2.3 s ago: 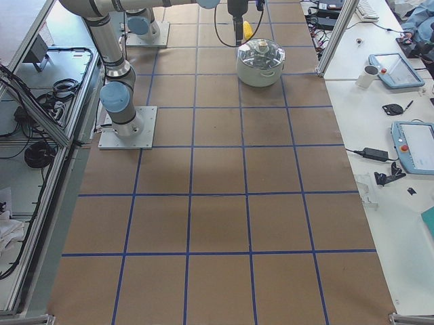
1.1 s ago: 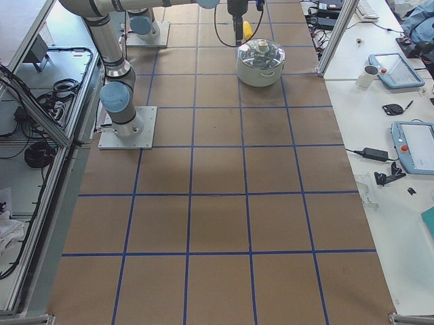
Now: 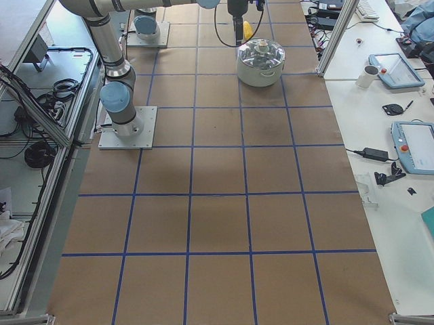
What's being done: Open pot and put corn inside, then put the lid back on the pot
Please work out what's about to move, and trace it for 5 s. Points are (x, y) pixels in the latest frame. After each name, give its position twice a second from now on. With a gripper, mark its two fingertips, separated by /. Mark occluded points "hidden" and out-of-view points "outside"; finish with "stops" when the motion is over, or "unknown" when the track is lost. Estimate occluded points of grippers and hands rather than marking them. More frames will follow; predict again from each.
glass pot lid: (261, 53) (261, 53) (261, 53) (261, 53) (261, 53) (261, 53) (261, 53) (261, 53) (261, 52) (258, 43) (251, 42)
robot's left gripper: (250, 5)/(239, 9) (249, 17)/(238, 20) (252, 23)/(240, 25) (253, 27)/(240, 27) (254, 29)/(242, 30) (254, 32)/(242, 33) (252, 33)/(246, 34) (256, 18)/(250, 19) (257, 13)/(252, 14) (259, 13)/(254, 15) (266, 16)/(260, 19)
robot's right gripper: (238, 34)/(239, 47) (238, 34)/(239, 47) (238, 34)/(239, 47) (242, 36)/(245, 48) (260, 35)/(265, 47) (263, 38)/(266, 50) (264, 45)/(266, 54) (266, 46)/(267, 52) (266, 44)/(267, 50) (263, 31)/(265, 38) (251, 33)/(253, 40)

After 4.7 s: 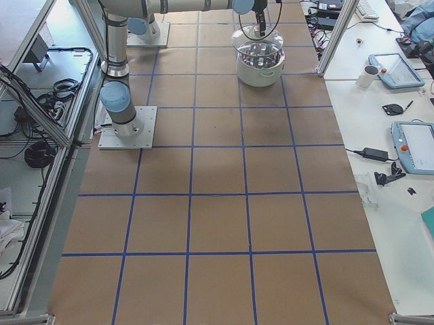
glass pot lid: (258, 41) (248, 43) (239, 46) (237, 46) (237, 45) (237, 45) (238, 45) (242, 45) (253, 44) (258, 44) (260, 47)
yellow corn cob: hidden hidden (265, 30) (267, 41) (267, 47) (267, 51) (264, 57) (262, 60) stops
robot's left gripper: (261, 14)/(256, 16) (268, 19)/(262, 22) (267, 35)/(261, 38) (270, 44)/(264, 47) (269, 51)/(264, 53) (271, 50)/(262, 54) (274, 40)/(259, 49) (272, 16)/(257, 25) outside/(257, 5) outside/(252, 1) outside
robot's right gripper: (260, 31)/(262, 37) (247, 34)/(248, 41) (242, 35)/(244, 41) (242, 34)/(244, 40) (242, 34)/(244, 40) (242, 34)/(244, 41) (242, 34)/(244, 41) (246, 34)/(248, 41) (257, 34)/(259, 41) (262, 35)/(263, 41) (264, 39)/(264, 45)

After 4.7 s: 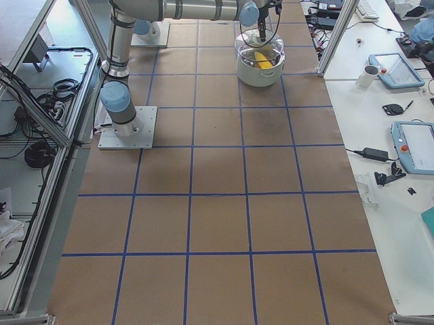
glass pot lid: (259, 44) (260, 48) (261, 50) stops
robot's right gripper: (263, 36)/(264, 42) (264, 40)/(265, 46) (264, 42)/(265, 48) (265, 44)/(266, 50) (265, 45)/(266, 51) (266, 44)/(267, 51) (266, 45)/(267, 51) (266, 45)/(267, 52) (265, 46)/(266, 52) (265, 46)/(265, 53) (262, 35)/(263, 47)

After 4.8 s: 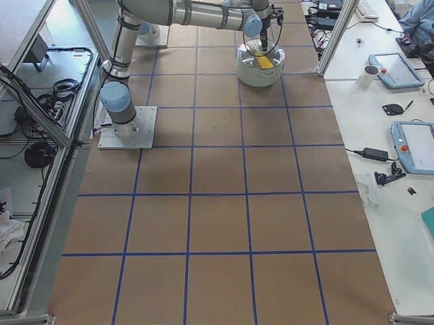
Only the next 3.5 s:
robot's right gripper: (265, 41)/(266, 51) (251, 34)/(253, 47) (233, 36)/(235, 49) stops

